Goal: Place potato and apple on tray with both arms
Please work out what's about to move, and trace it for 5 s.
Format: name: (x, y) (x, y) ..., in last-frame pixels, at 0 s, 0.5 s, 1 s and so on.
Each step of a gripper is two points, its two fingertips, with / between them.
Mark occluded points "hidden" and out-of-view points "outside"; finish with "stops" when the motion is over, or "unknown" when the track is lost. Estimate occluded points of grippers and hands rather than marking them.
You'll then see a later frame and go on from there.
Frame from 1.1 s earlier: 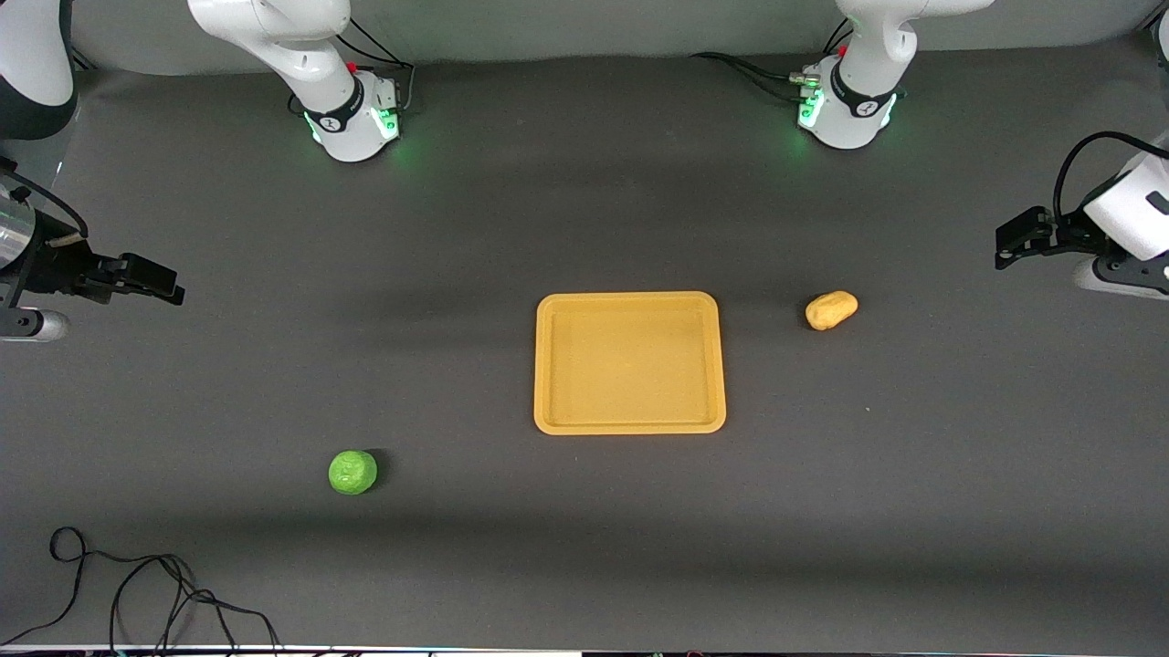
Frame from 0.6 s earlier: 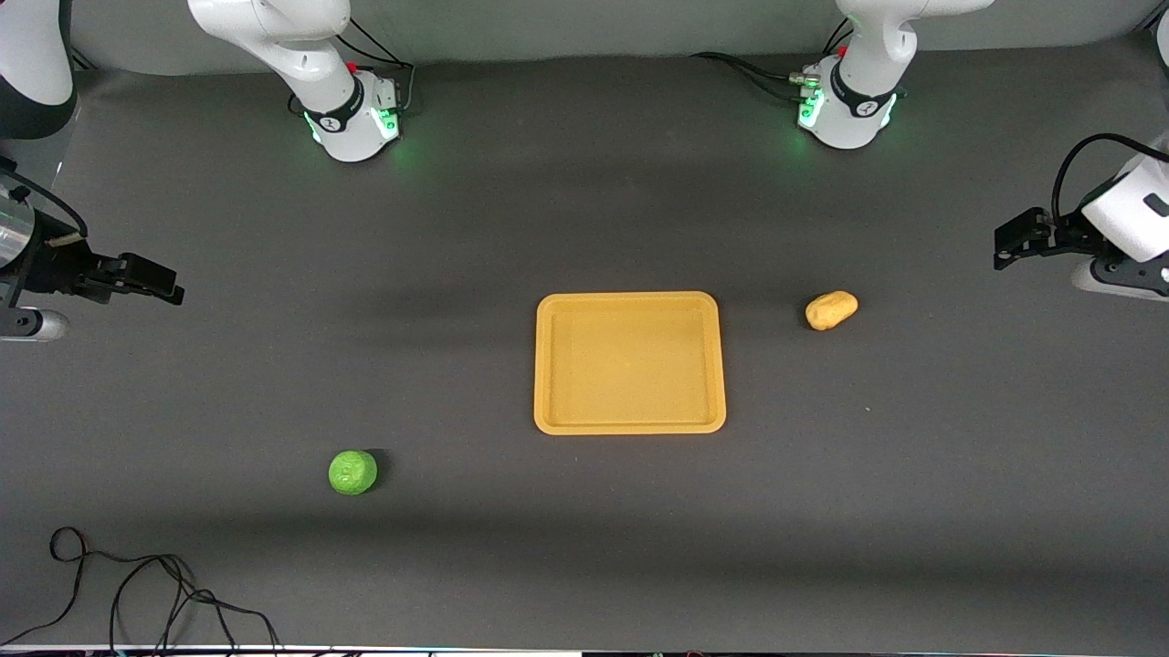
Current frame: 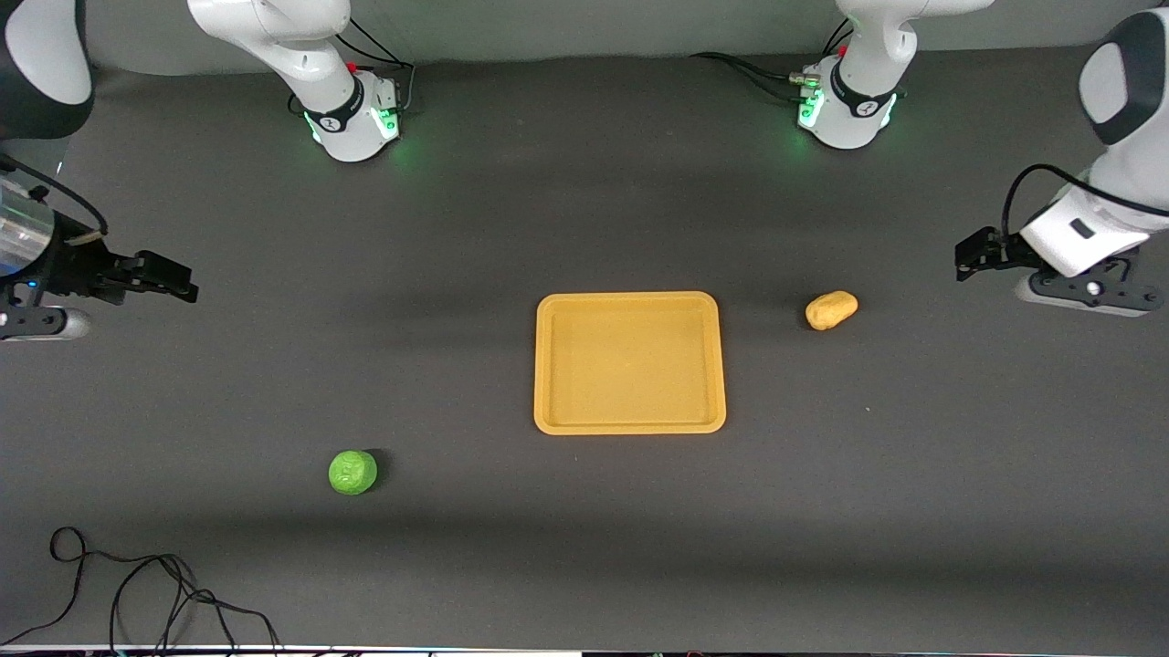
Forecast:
green apple: (353, 473) (353, 473) (353, 473) (353, 473) (353, 473) (334, 456) (299, 424) (263, 392) (271, 338) (307, 319) (352, 315)
yellow potato: (831, 310) (831, 310) hidden (816, 323) hidden hidden hidden hidden hidden hidden (683, 360)
robot's left gripper: (963, 274)/(1031, 284) (873, 276)/(927, 290) (803, 295)/(847, 313) (806, 304)/(833, 316) (746, 339)/(777, 341) (663, 364)/(692, 358) (678, 364)/(707, 357) (687, 359)/(719, 353) (687, 360)/(722, 353) (682, 361)/(726, 353) (713, 370)/(767, 359)
robot's right gripper: (126, 298)/(193, 297) (187, 363)/(255, 354) (233, 436)/(296, 428) (306, 463)/(358, 459) (319, 468)/(369, 465) (324, 476)/(373, 472) (326, 477)/(360, 475) (242, 402)/(285, 399) (238, 328)/(281, 325) (296, 317)/(338, 315) (322, 316)/(364, 315)

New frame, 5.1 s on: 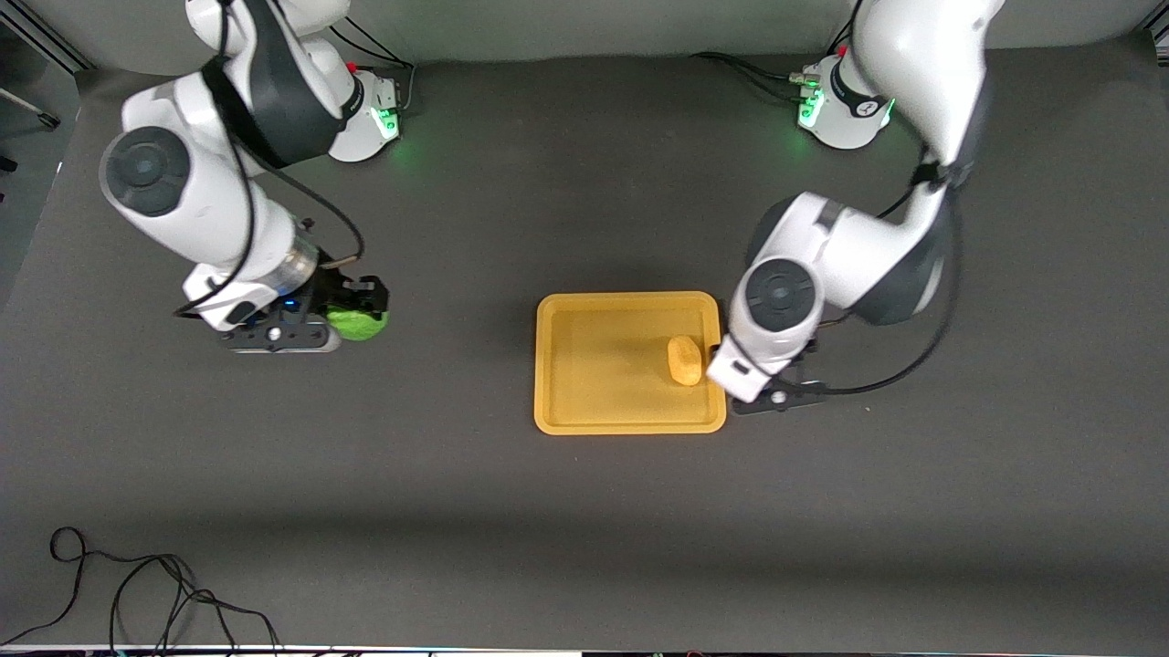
green apple: (358, 314) (511, 298) (593, 299) (591, 326) (587, 354) stops
yellow potato: (683, 360) (662, 362) stops
robot's left gripper: (731, 363)/(787, 353) (872, 319)/(940, 323) (947, 291)/(1016, 299) (1002, 261)/(1077, 270) (1027, 234)/(1109, 242) (1015, 251)/(1095, 260) (1011, 256)/(1090, 266) (1007, 258)/(1084, 267) (999, 258)/(1076, 267) (996, 260)/(1072, 269) (986, 266)/(1061, 274)
robot's right gripper: (335, 315)/(377, 315) (511, 290)/(552, 295) (584, 295)/(622, 302) (576, 340)/(610, 347) (571, 355)/(603, 361) (562, 354)/(610, 364) (518, 291)/(577, 306) (361, 286)/(428, 297) (163, 290)/(229, 295) (110, 292)/(175, 295) (109, 286)/(176, 288)

